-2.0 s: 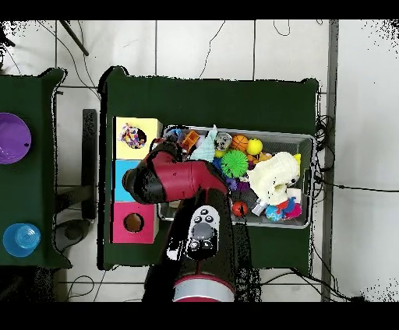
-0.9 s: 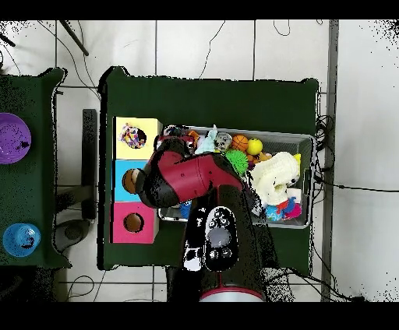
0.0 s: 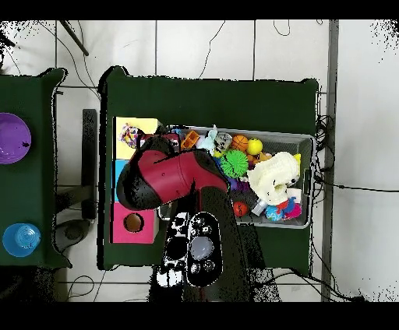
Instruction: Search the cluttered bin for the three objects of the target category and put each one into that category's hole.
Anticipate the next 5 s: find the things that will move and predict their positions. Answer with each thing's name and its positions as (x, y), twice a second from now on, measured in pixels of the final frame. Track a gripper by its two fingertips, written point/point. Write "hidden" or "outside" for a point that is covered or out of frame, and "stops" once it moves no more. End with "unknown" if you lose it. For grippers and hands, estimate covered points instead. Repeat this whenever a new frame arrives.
multicolored crumpled toy: (130, 134) (130, 134) (130, 134) (130, 134) (130, 133) (130, 128) (133, 125) stops
gripper: (167, 126)/(167, 126) (144, 135)/(144, 135) (122, 146)/(122, 146) (117, 149)/(117, 149) (129, 143)/(129, 143) (129, 136)/(129, 136) (132, 126)/(132, 126) stops

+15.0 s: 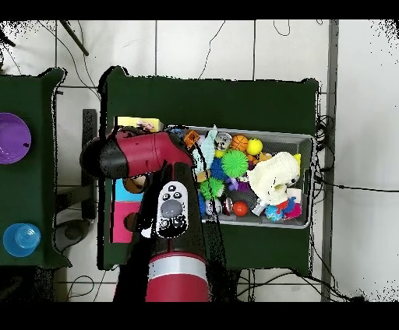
multicolored crumpled toy: (144, 131) (142, 134) (140, 136) (137, 138) (137, 138) (137, 138) (137, 138) (137, 138) (135, 138) hidden hidden
gripper: (142, 129)/(142, 129) (143, 135)/(143, 135) (143, 138)/(143, 138) (146, 138)/(146, 138) (146, 132)/(146, 132) (145, 132)/(145, 132) (142, 135)/(142, 135) (138, 142)/(138, 142) (136, 147)/(136, 147) (130, 154)/(130, 154) (129, 152)/(129, 152)

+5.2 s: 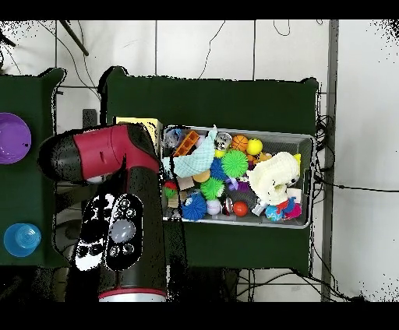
gripper: (129, 151)/(129, 151) (132, 149)/(132, 149) (154, 136)/(154, 136) (168, 124)/(182, 128) (183, 116)/(196, 120) (180, 115)/(193, 118) (178, 112)/(191, 115) (181, 110)/(195, 112) (180, 109)/(194, 111) (179, 111)/(192, 113) (189, 116)/(201, 118)

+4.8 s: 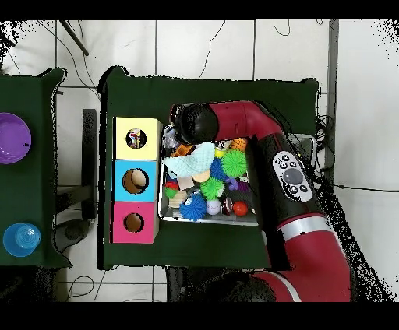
gripper: (182, 113)/(195, 115) (193, 117)/(206, 118) (200, 115)/(212, 117) (197, 115)/(210, 116) (188, 133)/(202, 133) (188, 151)/(201, 150) (193, 156)/(205, 156) (193, 157)/(205, 157) (192, 154)/(203, 154) (192, 154)/(203, 154) (195, 154)/(199, 154)

